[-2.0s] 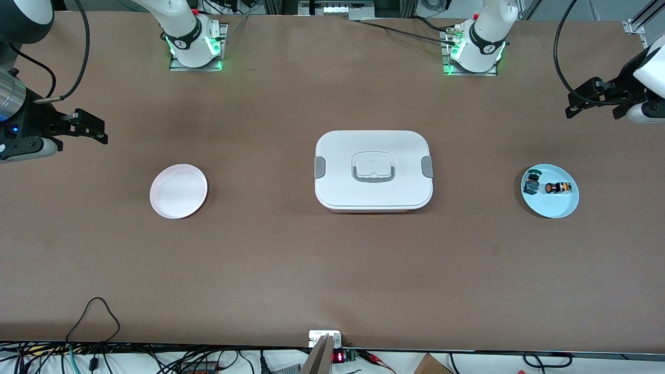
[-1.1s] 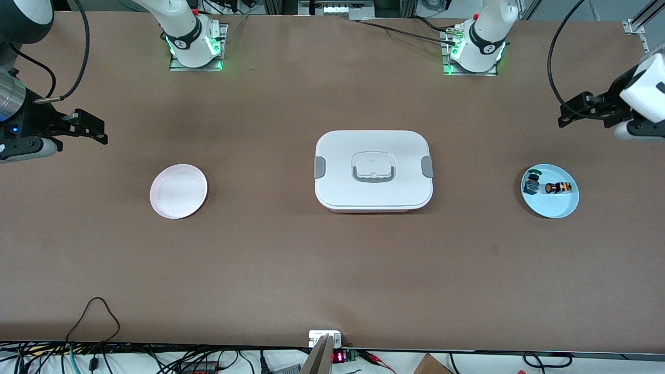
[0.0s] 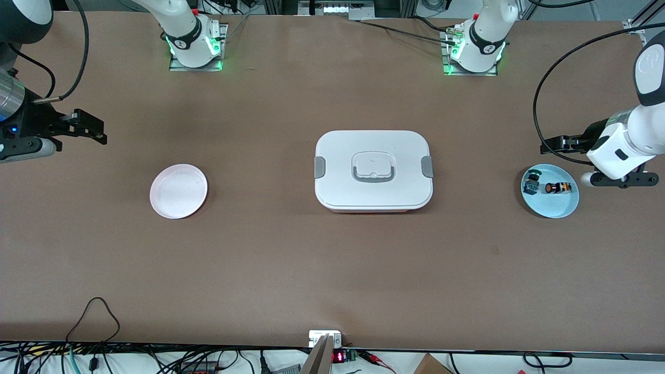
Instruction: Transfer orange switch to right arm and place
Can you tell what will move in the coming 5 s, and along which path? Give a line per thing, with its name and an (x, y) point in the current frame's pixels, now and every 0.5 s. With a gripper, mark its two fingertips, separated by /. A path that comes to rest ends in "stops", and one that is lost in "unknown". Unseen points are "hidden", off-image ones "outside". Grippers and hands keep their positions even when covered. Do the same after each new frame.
robot's left gripper: (542, 150)/(579, 150) (539, 152)/(574, 151) (551, 164)/(582, 161) (554, 169)/(585, 166) (561, 183)/(590, 181) (560, 191)/(589, 190) (553, 193)/(580, 192) (556, 192)/(583, 192) (551, 191)/(578, 191) stops

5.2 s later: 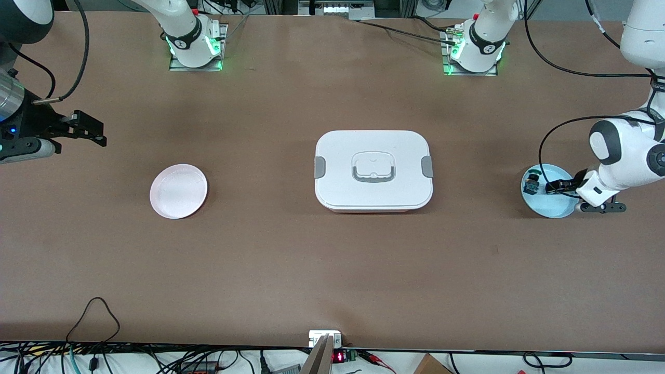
orange and black switch: (558, 188) (558, 188) (558, 188) (559, 186) (563, 184) (568, 183) (558, 178) (540, 178) (511, 172) (479, 164) (449, 157)
robot's left gripper: (548, 191)/(574, 191) (545, 189)/(571, 189) (547, 190)/(567, 190) (549, 188)/(569, 189) (557, 187)/(578, 188) (561, 186)/(583, 188) (549, 180)/(571, 183) (533, 175)/(550, 186) (500, 163)/(509, 184) (466, 149)/(469, 176) (444, 143)/(443, 173)
robot's right gripper: (62, 149)/(103, 143) (65, 155)/(106, 150) (97, 182)/(132, 178) (107, 186)/(140, 181) (107, 187)/(140, 178) (133, 183)/(158, 169) (179, 168)/(187, 153) (212, 148)/(194, 137) (214, 149)/(192, 137) (251, 162)/(239, 155) (306, 156)/(300, 149)

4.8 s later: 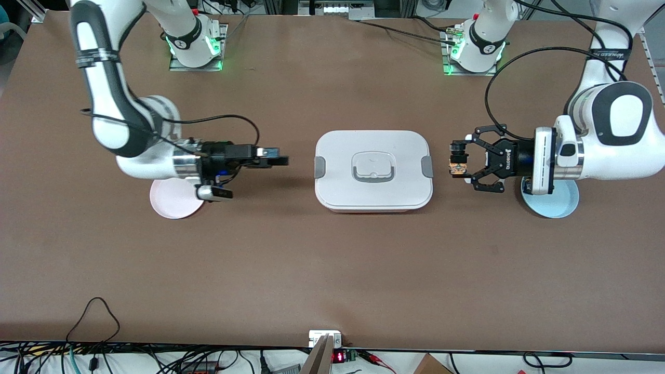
orange and black switch: (458, 159) (428, 153) (405, 148) (384, 142) (364, 137) (361, 139) (361, 140) (361, 141) (327, 150) (227, 148) (170, 130)
robot's left gripper: (452, 144)/(451, 174) (420, 137)/(417, 166) (399, 132)/(395, 161) (369, 123)/(364, 151) (360, 121)/(355, 150) (357, 125)/(353, 153) (357, 126)/(353, 155) (357, 127)/(353, 155) (361, 126)/(357, 164) (366, 130)/(363, 169) (399, 142)/(397, 179)
robot's right gripper: (288, 159)/(279, 153) (339, 149)/(338, 141) (339, 151)/(338, 142) (347, 149)/(349, 140) (355, 147)/(359, 139) (365, 144)/(368, 137) (368, 145)/(370, 142) (368, 146)/(370, 143) (341, 158)/(342, 154) (233, 149)/(229, 145) (189, 132)/(183, 126)

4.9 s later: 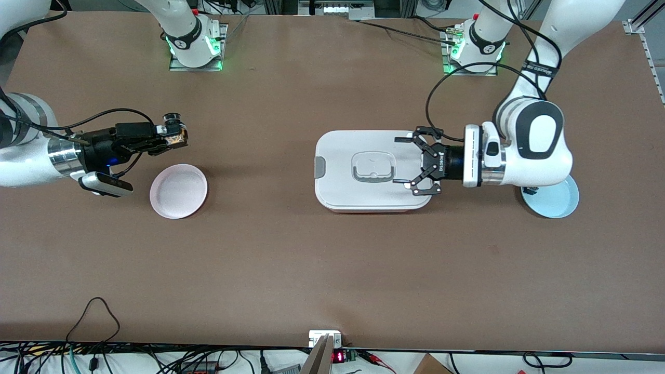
orange and black switch: (173, 130) (150, 129) (127, 129) (104, 128) (115, 140) (129, 154) (145, 165) (161, 177) (178, 189) stops
robot's left gripper: (394, 141)/(392, 179) (433, 143)/(428, 178) (459, 144)/(455, 177) (483, 132)/(480, 166) (491, 120)/(500, 153) (531, 142)/(562, 159) (547, 139)/(585, 144) (557, 129)/(596, 128) (561, 126)/(601, 126) (563, 124)/(603, 127) (566, 125)/(606, 127)
robot's right gripper: (188, 133)/(182, 128) (173, 142)/(174, 137) (121, 142)/(131, 141) (102, 131)/(116, 130) (100, 132)/(114, 131) (129, 159)/(141, 158) (156, 183)/(167, 183) (170, 191)/(180, 190) (172, 195)/(182, 194) stops

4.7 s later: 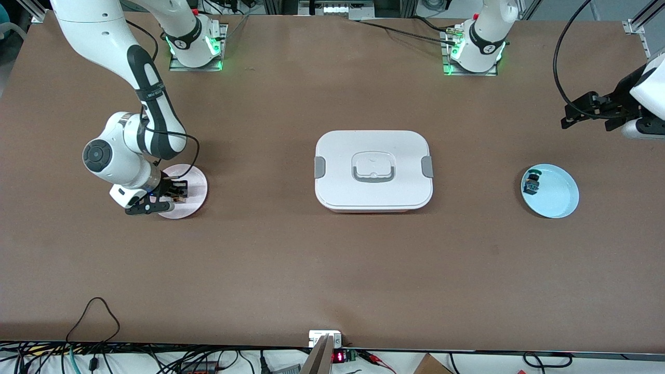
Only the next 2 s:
robot's right gripper: (174, 196)/(184, 195) (165, 197)/(187, 194) (98, 164)/(131, 156) (79, 139)/(118, 132) (69, 128)/(108, 122)

